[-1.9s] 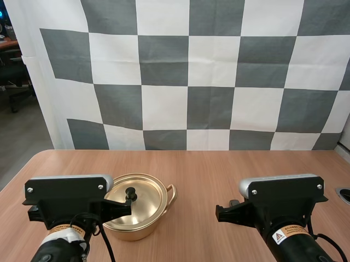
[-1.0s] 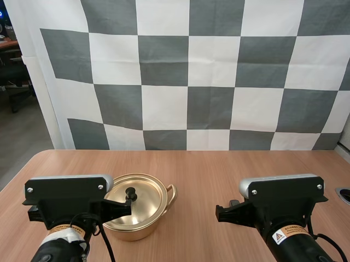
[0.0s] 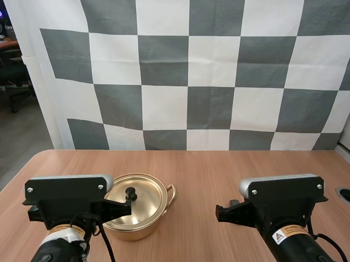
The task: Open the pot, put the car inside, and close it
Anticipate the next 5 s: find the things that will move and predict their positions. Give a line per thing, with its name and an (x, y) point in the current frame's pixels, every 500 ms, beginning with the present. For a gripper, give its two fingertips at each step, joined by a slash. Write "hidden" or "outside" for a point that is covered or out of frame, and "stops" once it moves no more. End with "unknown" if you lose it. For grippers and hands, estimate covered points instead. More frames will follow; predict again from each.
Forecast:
robot's left gripper: (95, 186)/(95, 186) (91, 165)/(91, 165) (85, 145)/(85, 145) (85, 144)/(85, 144) (86, 147)/(86, 147) (87, 148)/(87, 148) (93, 171)/(93, 171) (93, 166)/(93, 166) (100, 156)/(100, 156) (97, 140)/(99, 140) (105, 152)/(107, 152)
robot's right gripper: (247, 185)/(247, 185) (250, 179)/(250, 179) (259, 160)/(259, 160) (259, 160)/(259, 160) (259, 160)/(259, 160) (259, 158)/(259, 158) (257, 173)/(257, 173) (254, 176)/(259, 175) (247, 180)/(263, 177) (253, 182)/(254, 182) (253, 183)/(253, 183)

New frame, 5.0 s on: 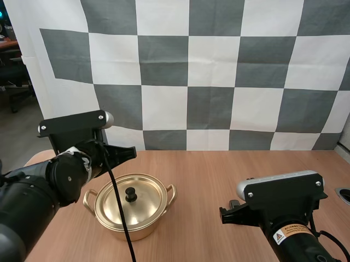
robot's left gripper: (105, 152)/(107, 152) (128, 127)/(135, 125) (122, 179)/(149, 174) (121, 175)/(147, 169) (122, 180)/(147, 174) (122, 180)/(147, 175) (119, 187)/(143, 183) (120, 188)/(142, 184) (122, 194)/(144, 190) (127, 199)/(140, 197) (126, 195)/(139, 193)

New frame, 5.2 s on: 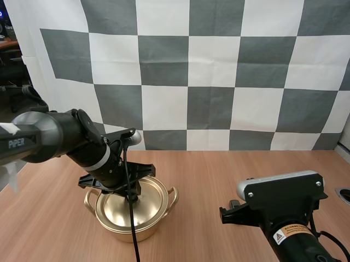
gold pot lid with black knob: (132, 203) (136, 183) (133, 134) (123, 67) (119, 45) stops
robot's left gripper: (126, 194)/(139, 192) (132, 180)/(144, 178) (127, 131)/(139, 130) (113, 46)/(128, 45) (107, 30)/(123, 30) stops
robot's right gripper: (253, 183)/(253, 183) (253, 183)/(253, 183) (253, 183)/(253, 183) (253, 183)/(253, 183) (250, 160)/(264, 159) (239, 136)/(255, 137) (246, 159)/(266, 160) (231, 180)/(262, 179) (239, 193)/(269, 189) (230, 197)/(258, 195) (231, 206)/(258, 203)

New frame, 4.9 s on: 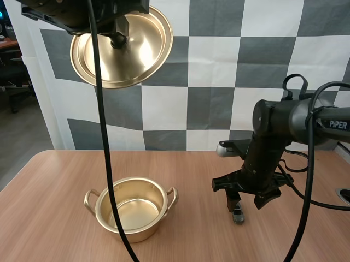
gold pot lid with black knob: (121, 45) (121, 45) (121, 45) (121, 45) (121, 45) (121, 45) (121, 45) (120, 44) (118, 43) (108, 41) (104, 39)
gray toy car: (237, 212) (237, 212) (237, 212) (237, 212) (237, 212) (238, 212) (240, 213) (226, 177) (211, 140) (188, 154) (168, 177)
robot's left gripper: (109, 30)/(125, 29) (109, 30)/(125, 29) (109, 30)/(125, 29) (109, 29)/(125, 30) (109, 29)/(125, 30) (109, 29)/(125, 30) (109, 29)/(125, 30) (107, 30)/(123, 30) (107, 29)/(123, 30) (92, 21)/(110, 24) (91, 18)/(109, 20)
robot's right gripper: (231, 205)/(258, 203) (230, 206)/(255, 204) (230, 215)/(255, 212) (229, 208)/(252, 204) (228, 219)/(250, 215) (232, 216)/(244, 213) (232, 210)/(244, 208) (204, 166)/(216, 167) (202, 140)/(214, 141) (182, 142)/(195, 142) (158, 170)/(170, 167)

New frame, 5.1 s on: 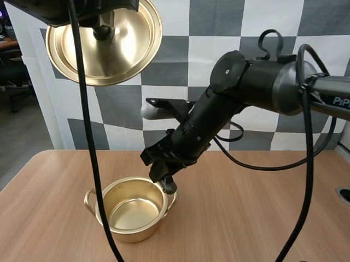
gold two-handled pot: (132, 209) (132, 209) (132, 210) (134, 213) (135, 216) (135, 215) (135, 214) (134, 214) (134, 216) stops
gray toy car: (164, 182) (157, 198) (147, 202) (143, 205) (140, 208) (140, 210) (141, 211) (142, 214) (139, 220) (139, 223) (139, 224)
robot's right gripper: (153, 176)/(165, 172) (147, 195)/(158, 191) (127, 201)/(138, 197) (135, 219)/(145, 213) (131, 212)/(141, 206) (133, 218)/(142, 212) (133, 216)/(142, 210) (133, 218)/(142, 212) (131, 220)/(141, 213) (130, 217)/(140, 211) (118, 165)/(129, 158)

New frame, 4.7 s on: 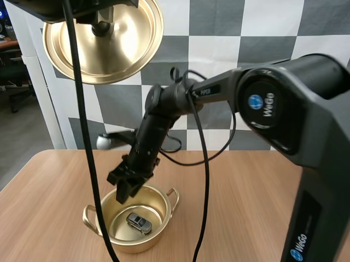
gold pot lid with black knob: (103, 34) (103, 34) (103, 34) (100, 42) (104, 71) (113, 114) (122, 159) (127, 189) (127, 196) (127, 204) (129, 207)
robot's left gripper: (88, 13)/(107, 15) (88, 12)/(107, 14) (88, 12)/(107, 15) (88, 24)/(106, 27) (90, 44)/(107, 46) (105, 100)/(119, 102) (119, 146)/(132, 147) (122, 173)/(134, 173) (122, 192)/(134, 192) (123, 189)/(134, 189) (124, 194)/(135, 194)
robot's right gripper: (121, 200)/(132, 194) (133, 159)/(145, 152) (187, 140)/(198, 136) (212, 47)/(226, 46) (226, 48)/(243, 46) (235, 35)/(254, 32) (235, 35)/(254, 32) (235, 35)/(254, 32) stops

